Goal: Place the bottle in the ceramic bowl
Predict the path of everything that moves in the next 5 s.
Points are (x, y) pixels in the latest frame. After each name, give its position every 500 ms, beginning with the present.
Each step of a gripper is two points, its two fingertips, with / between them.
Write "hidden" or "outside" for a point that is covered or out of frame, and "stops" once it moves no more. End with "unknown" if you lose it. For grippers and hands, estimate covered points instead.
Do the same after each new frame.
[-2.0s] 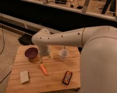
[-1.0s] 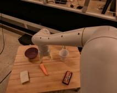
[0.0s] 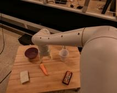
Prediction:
robot's right gripper: (41, 61)/(52, 60) (41, 61)/(52, 60) (41, 61)/(52, 60) (41, 61)/(52, 60) (41, 60)/(53, 59) (47, 55)/(58, 54) (54, 50)/(64, 50) (58, 48)/(68, 47) (59, 47)/(68, 46) (60, 46)/(69, 45) (61, 45)/(69, 43)

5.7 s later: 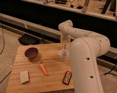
small white labeled bottle: (65, 46) (65, 46) (65, 46) (63, 45) (55, 44) (48, 44) (41, 44) (37, 45) (34, 45) (32, 47) (32, 50)
robot's right gripper: (61, 44)/(69, 43) (64, 44)/(66, 43) (65, 44)/(66, 43) (64, 42)/(65, 42) (58, 38)/(59, 38) (49, 39)/(50, 38) (43, 41)/(44, 40) (38, 41)/(39, 41) (34, 42)/(34, 41) (32, 44)/(33, 43) (31, 47)/(32, 46)

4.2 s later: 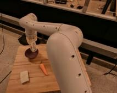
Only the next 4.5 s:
small white labeled bottle: (33, 46) (32, 48) (32, 51) (32, 51) (32, 51) (32, 51) stops
robot's right gripper: (33, 42)/(33, 42) (31, 45)/(32, 45) (31, 47)/(32, 47) (29, 49)/(34, 46) (27, 50)/(37, 44) (27, 50)/(37, 44) (26, 50)/(37, 44) (25, 48)/(36, 43) (31, 43)/(43, 39) (42, 42)/(54, 37)

